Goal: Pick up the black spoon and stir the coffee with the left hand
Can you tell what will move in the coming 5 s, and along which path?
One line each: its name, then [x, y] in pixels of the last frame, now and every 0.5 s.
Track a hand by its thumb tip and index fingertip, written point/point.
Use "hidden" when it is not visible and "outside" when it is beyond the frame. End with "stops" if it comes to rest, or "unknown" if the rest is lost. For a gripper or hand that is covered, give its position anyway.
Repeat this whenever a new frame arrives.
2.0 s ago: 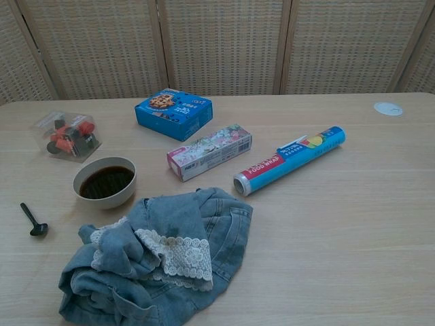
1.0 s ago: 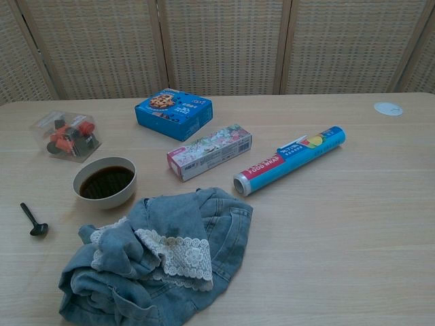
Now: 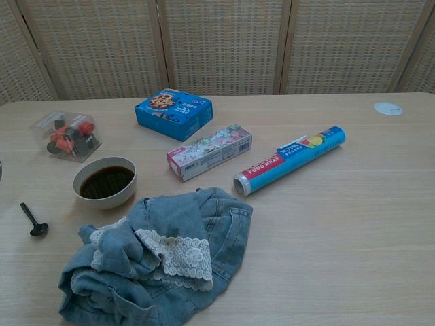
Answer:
black spoon: [34, 221] [34, 221] [34, 221] [34, 221] [34, 221] [34, 221] [35, 221] [39, 218] [39, 217] [42, 213] [40, 197]
left hand: outside [0, 206]/[10, 191] [16, 207]/[26, 196] [18, 211]/[26, 200] [20, 211]/[28, 203] [22, 212]/[28, 204] [23, 212]/[29, 205] [24, 212]/[29, 207] [24, 213]/[27, 208] [24, 210]/[26, 205] [18, 194]/[19, 189]

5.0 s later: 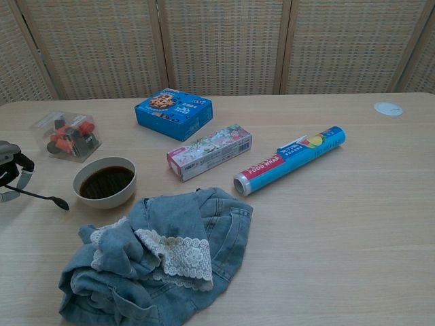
black spoon: [40, 197] [33, 173] [29, 151] [43, 141] [89, 161] [111, 166] [116, 163] [109, 166] [105, 172] [118, 168] [109, 165]
left hand: [18, 194]/[19, 189] [10, 168]/[8, 163] [5, 142]/[2, 138] [25, 126]/[24, 121] [77, 140]/[79, 136] [102, 145]/[104, 141] [107, 143]/[109, 139] [98, 145]/[101, 141] [94, 152]/[96, 147] [108, 149]/[111, 145] [97, 147]/[101, 142]

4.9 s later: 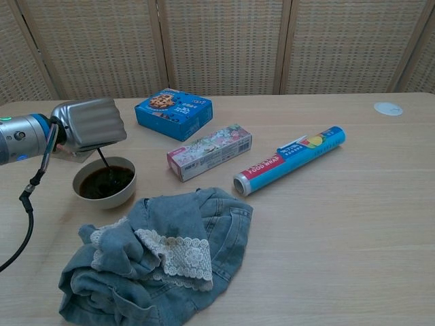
black spoon: [107, 165] [116, 167] [115, 167] [106, 168] [112, 169] [116, 165] [102, 167] [92, 170] [87, 173] [101, 169] [104, 172]
left hand: [95, 146]/[99, 142] [106, 149]/[109, 145] [105, 148]/[108, 144] [95, 149]/[98, 144] [101, 151]/[104, 146] [105, 146]/[108, 142] [90, 148]/[92, 143] [79, 153]/[82, 147] [73, 156]/[76, 149] [83, 159]/[130, 134] [52, 149]/[102, 104]

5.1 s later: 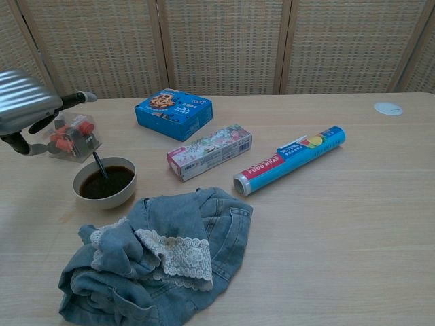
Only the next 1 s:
left hand: [46, 147]/[96, 98] [0, 129]/[5, 76] outside

